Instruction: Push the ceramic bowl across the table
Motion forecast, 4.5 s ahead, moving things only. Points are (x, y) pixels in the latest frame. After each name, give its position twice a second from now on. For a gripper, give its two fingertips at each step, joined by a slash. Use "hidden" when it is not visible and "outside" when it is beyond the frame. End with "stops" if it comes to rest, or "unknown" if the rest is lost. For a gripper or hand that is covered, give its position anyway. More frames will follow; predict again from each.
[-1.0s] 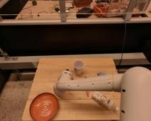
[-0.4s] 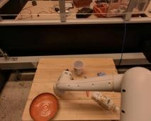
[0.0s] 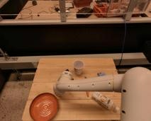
orange ceramic bowl: (44, 107) (44, 107) (44, 107) (43, 108) (42, 110) (40, 111) (39, 113) (38, 114) (38, 114) (37, 115)
robot's right gripper: (57, 93)/(56, 92) (56, 93)/(55, 93) (55, 93)/(54, 92) (54, 94)/(53, 93) (53, 96)/(52, 95) (51, 97)/(50, 96) (50, 98)/(49, 98) (49, 99)/(48, 98) (48, 99)/(48, 99) (48, 100)/(47, 99)

